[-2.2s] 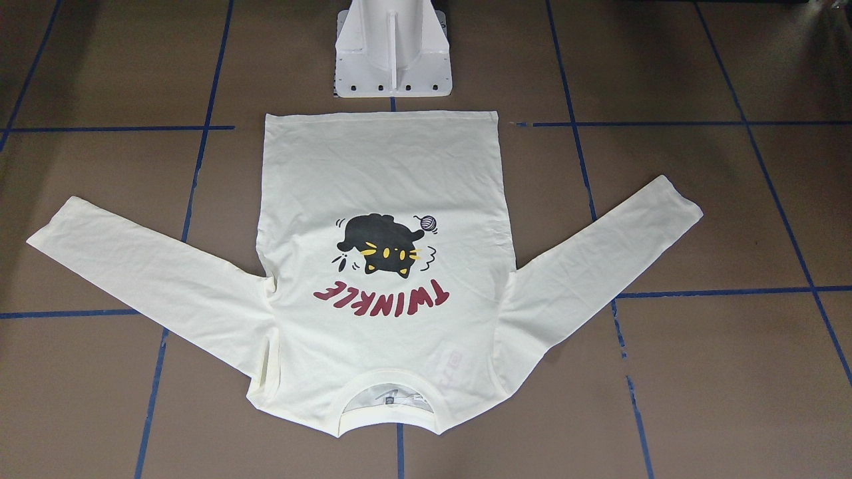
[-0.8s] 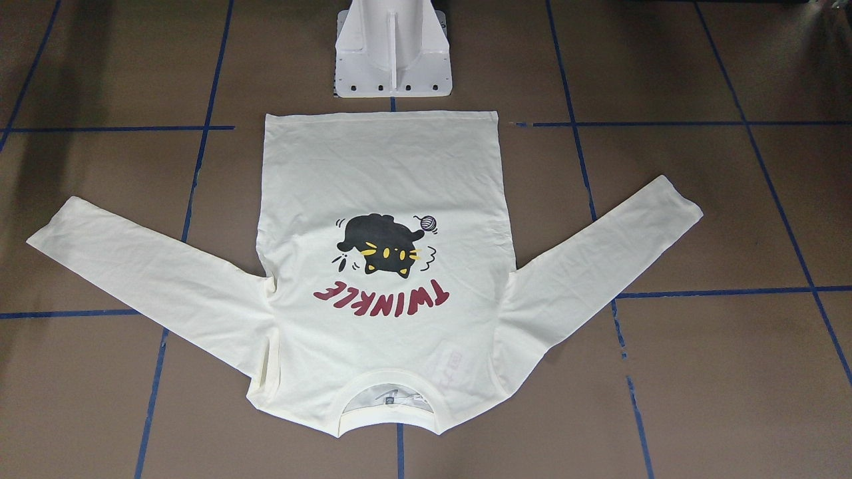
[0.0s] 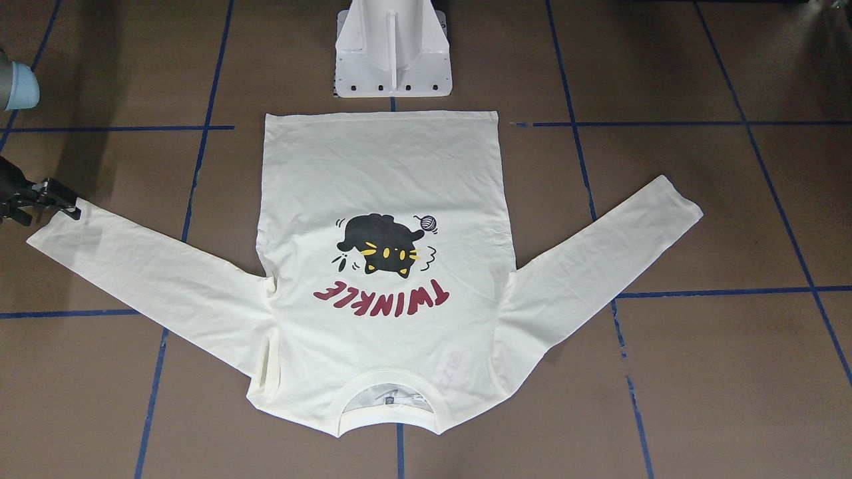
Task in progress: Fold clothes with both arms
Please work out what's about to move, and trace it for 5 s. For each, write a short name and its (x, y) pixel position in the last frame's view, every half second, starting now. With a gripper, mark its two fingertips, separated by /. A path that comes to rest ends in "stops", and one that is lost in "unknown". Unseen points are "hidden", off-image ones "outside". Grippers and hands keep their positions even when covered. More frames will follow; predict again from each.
white long-sleeve cat-print shirt: (381, 269) (381, 269) (382, 269) (384, 270) (393, 271) (406, 271) (413, 270) stops
robot's left gripper: outside outside outside outside outside outside outside outside outside (845, 260)/(799, 259) (753, 221)/(716, 226)
robot's right gripper: (79, 217)/(34, 223) (80, 218)/(42, 223) (71, 221)/(64, 222) (84, 227)/(83, 227) (156, 262)/(154, 263) (316, 311)/(314, 312) (471, 277)/(469, 278) (521, 240)/(499, 252) (536, 228)/(486, 249) (452, 249)/(397, 256) (283, 270)/(225, 278)

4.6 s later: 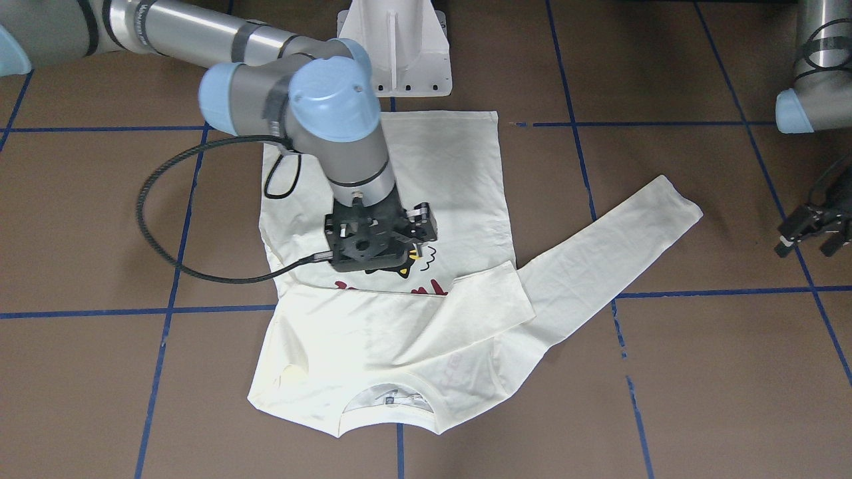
white long-sleeve cat-print shirt: (418, 269) (418, 269) (418, 269) (418, 269) (418, 269) (416, 269) (413, 269) (409, 269) (400, 270) (391, 271) (389, 271)
robot's left gripper: (824, 255)/(781, 255) (733, 215)/(697, 221) (692, 203)/(660, 215) (694, 202)/(662, 215) (688, 204)/(665, 214) (672, 208)/(670, 209) (649, 206)/(648, 206) (579, 230)/(578, 230) (444, 224)/(443, 224) (316, 266)/(312, 267) (325, 262)/(283, 267)
robot's right gripper: (422, 253)/(366, 260) (251, 272)/(192, 280) (175, 264)/(116, 271) (173, 261)/(115, 267) (176, 257)/(117, 264) (177, 257)/(119, 264) (171, 255)/(114, 262) (131, 243)/(74, 248) (111, 239)/(54, 243) stops

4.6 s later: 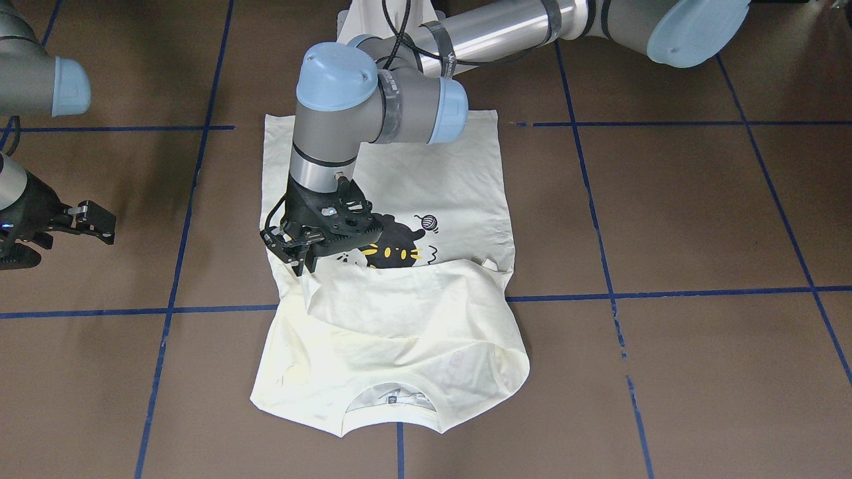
robot's left gripper: (308, 269)/(297, 271) (338, 259)/(291, 263) (426, 229)/(376, 229) (515, 182)/(467, 177) (526, 174)/(477, 168) (521, 173)/(473, 166) (516, 173)/(468, 165) (514, 172)/(465, 164) (513, 172)/(465, 164) (513, 171)/(465, 163) (507, 144)/(466, 146)
robot's right gripper: (112, 240)/(55, 244) (119, 241)/(62, 245) (187, 218)/(136, 218) (271, 152)/(228, 152) (299, 128)/(259, 128) (300, 127)/(259, 126) (292, 132)/(252, 130) (286, 131)/(258, 129) (280, 128)/(267, 127) (278, 124)/(277, 124) (284, 127)/(283, 127)

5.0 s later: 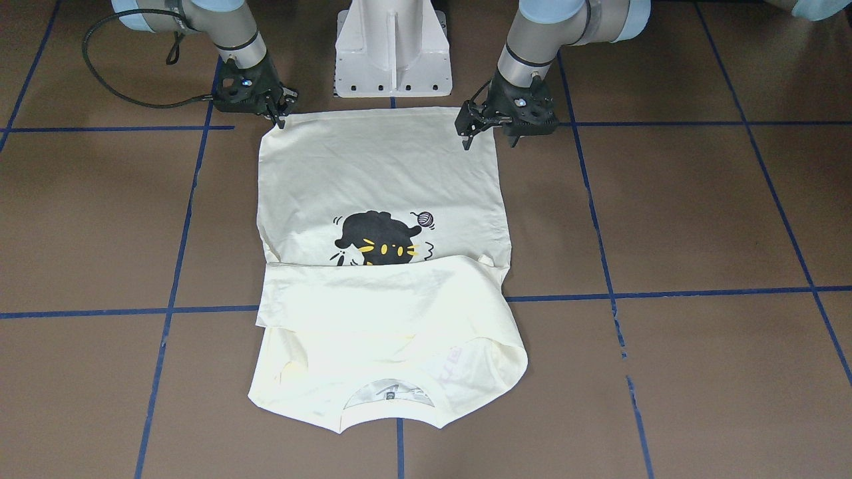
white long-sleeve cat-print shirt: (386, 267) (386, 267) (386, 267) (387, 266) (390, 262) (391, 261) (395, 227) (399, 188) (402, 205) (405, 224) (409, 239)
robot's left gripper: (507, 143)/(466, 145) (494, 114)/(462, 123) (501, 110)/(472, 120) (499, 111)/(476, 119) (494, 114)/(481, 119) (485, 109)/(484, 109) (485, 73)/(484, 73) (477, 24)/(475, 24) (485, 41)/(484, 41) (510, 92)/(509, 92) (531, 153)/(529, 154)
robot's right gripper: (284, 127)/(283, 127) (301, 124)/(300, 124) (303, 125)/(302, 125) (304, 126)/(303, 126) (304, 127)/(302, 127) (304, 126)/(302, 126) (291, 90)/(289, 90) (268, 47)/(267, 47) (282, 73)/(281, 73) (267, 143)/(265, 143) (265, 201)/(264, 201)

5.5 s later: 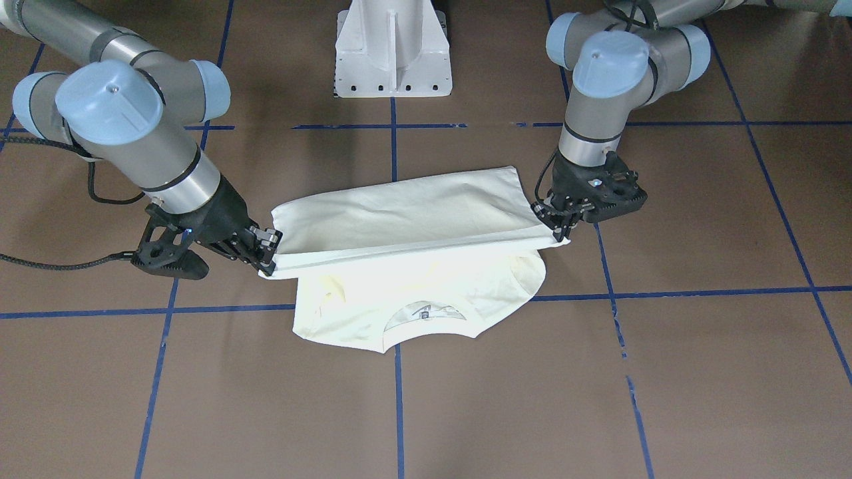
white long-sleeve cat-print shirt: (414, 255) (414, 258) (414, 261) (412, 261) (410, 262) (410, 262) (410, 262) (399, 253) (376, 236) (352, 209) (334, 185)
robot's left gripper: (559, 237)/(557, 237) (563, 265)/(561, 265) (549, 267)/(546, 268) (563, 262)/(532, 271) (567, 252)/(521, 263) (561, 246)/(516, 257) (563, 246)/(517, 257) (563, 245)/(518, 256) (562, 244)/(517, 255) (556, 242)/(511, 252) (537, 230)/(493, 238)
robot's right gripper: (271, 271)/(270, 271) (280, 306)/(279, 306) (290, 306)/(287, 306) (296, 296)/(271, 292) (292, 227)/(247, 224) (294, 213)/(251, 211) (304, 221)/(267, 220) (294, 223)/(292, 223) (276, 195)/(275, 195) (263, 104)/(261, 104) (287, 75)/(263, 77)

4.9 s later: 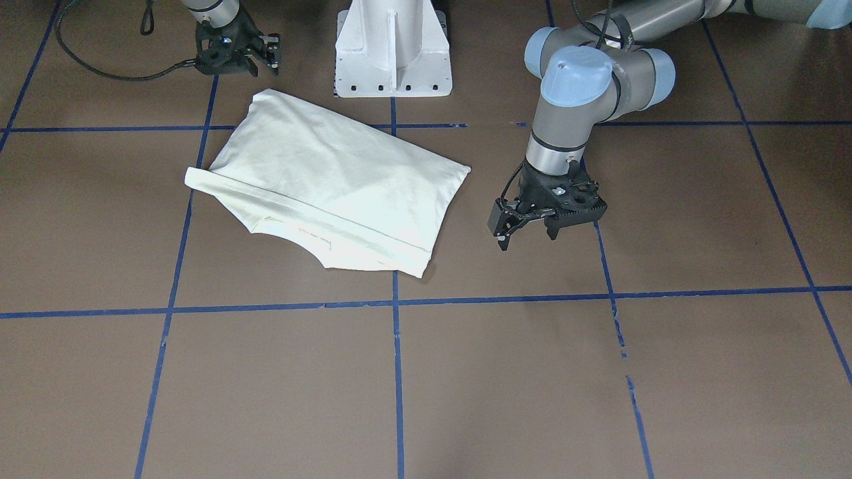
white long-sleeve cat-print shirt: (334, 185) (334, 185) (334, 185) (333, 185) (347, 191) (377, 204) (394, 232) (406, 255) stops
robot's left gripper: (547, 237)/(502, 246) (487, 185)/(449, 196) (478, 168)/(445, 180) (465, 173)/(453, 178) (459, 173)/(458, 173) (498, 223)/(498, 223) (496, 319)/(495, 320) (482, 365)/(480, 366) (537, 352)/(492, 359) (560, 264)/(508, 265) (567, 221)/(516, 220)
robot's right gripper: (279, 74)/(260, 75) (310, 93)/(270, 100) (317, 100)/(276, 110) (316, 103)/(274, 113) (313, 106)/(272, 115) (311, 108)/(270, 117) (306, 118)/(264, 126) (307, 122)/(265, 129) (318, 136)/(276, 142) (354, 150)/(308, 153) (373, 160)/(330, 162)

